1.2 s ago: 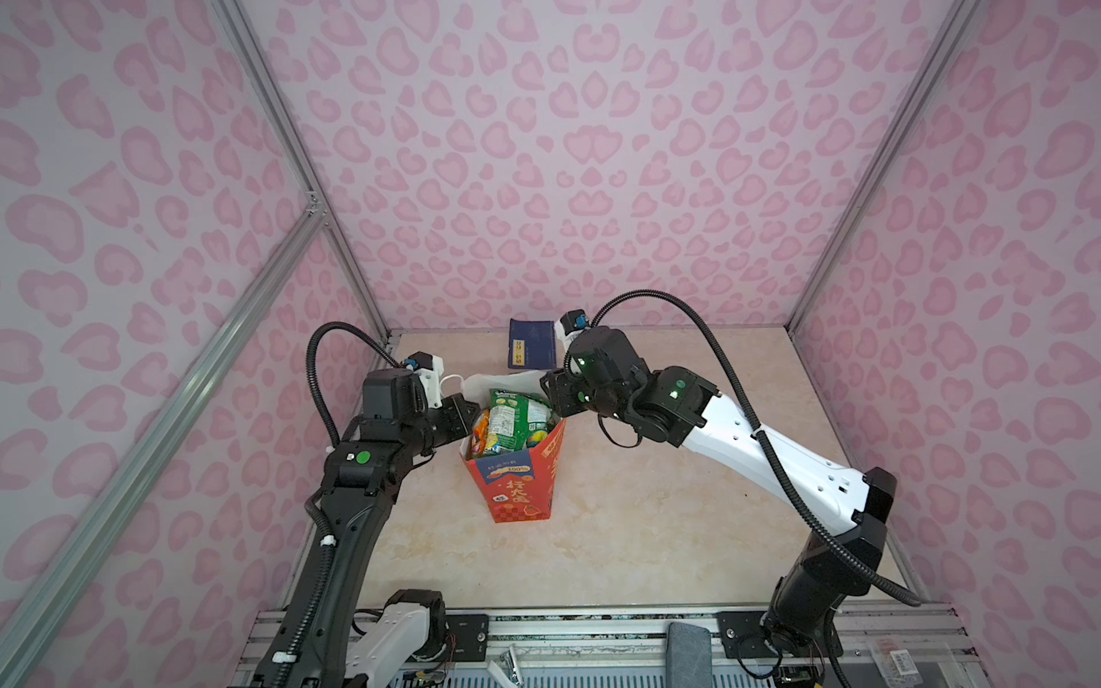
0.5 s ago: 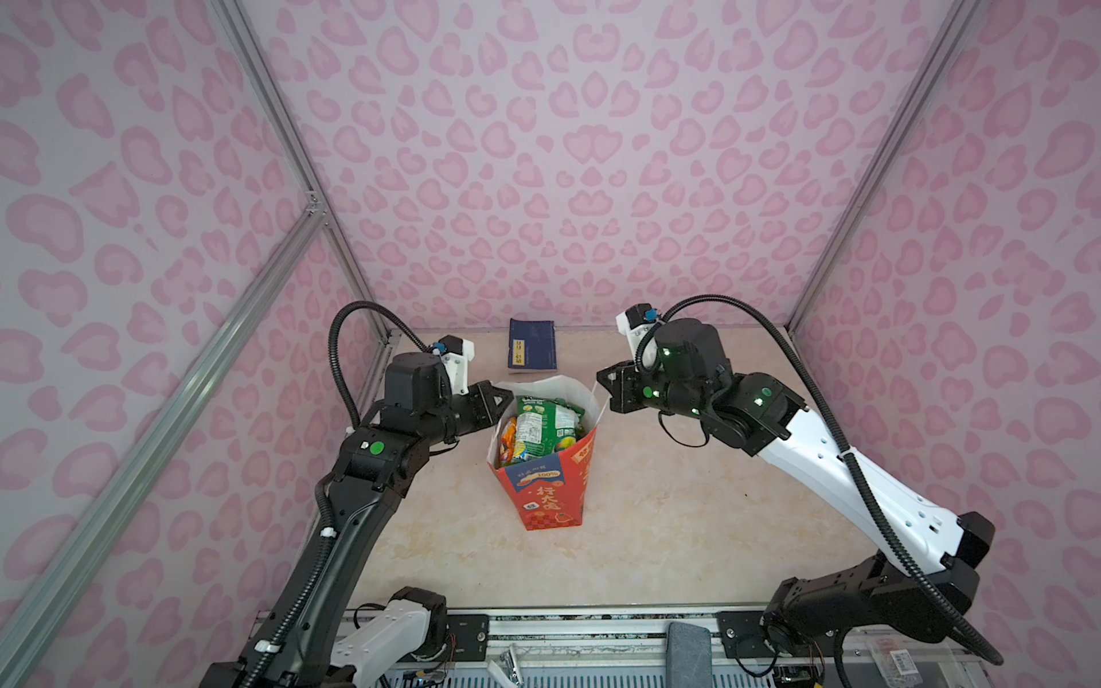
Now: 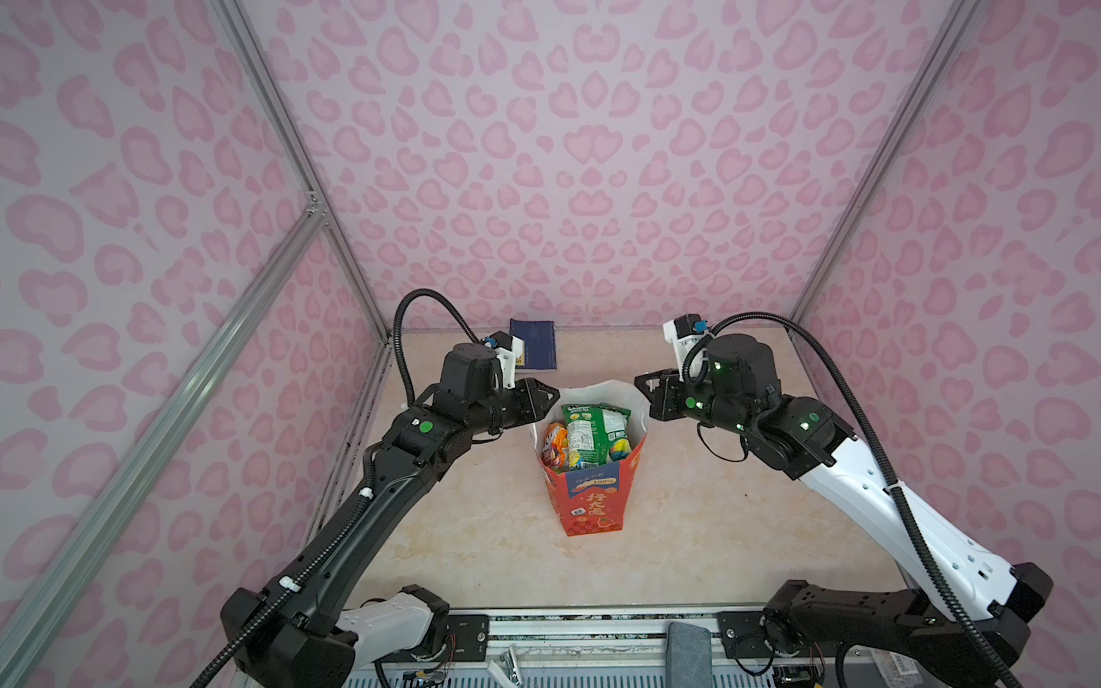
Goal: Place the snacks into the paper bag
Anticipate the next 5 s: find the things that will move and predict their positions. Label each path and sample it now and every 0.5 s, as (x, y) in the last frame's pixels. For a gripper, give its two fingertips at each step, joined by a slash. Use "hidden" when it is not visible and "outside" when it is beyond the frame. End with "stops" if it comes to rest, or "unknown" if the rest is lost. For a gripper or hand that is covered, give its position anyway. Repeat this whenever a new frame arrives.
red paper bag with snacks: (592, 456) (592, 456) (599, 435) (604, 432) (601, 436) stops
robot's left gripper: (548, 396)/(558, 393) (546, 399)/(565, 394) (576, 359)/(576, 359) (584, 356)/(585, 356) (579, 370)/(589, 365) (546, 380)/(574, 362) (503, 399)/(533, 384) (411, 449)/(450, 421) (391, 458)/(433, 436) (394, 448)/(437, 430) (405, 425)/(447, 414)
robot's right gripper: (636, 380)/(637, 380) (646, 382)/(647, 382) (645, 360)/(646, 360) (644, 351)/(646, 351) (640, 365)/(650, 366) (647, 356)/(681, 366) (695, 370)/(736, 378) (734, 415)/(784, 427) (760, 436)/(807, 455) (748, 438)/(794, 450) (724, 414)/(770, 417)

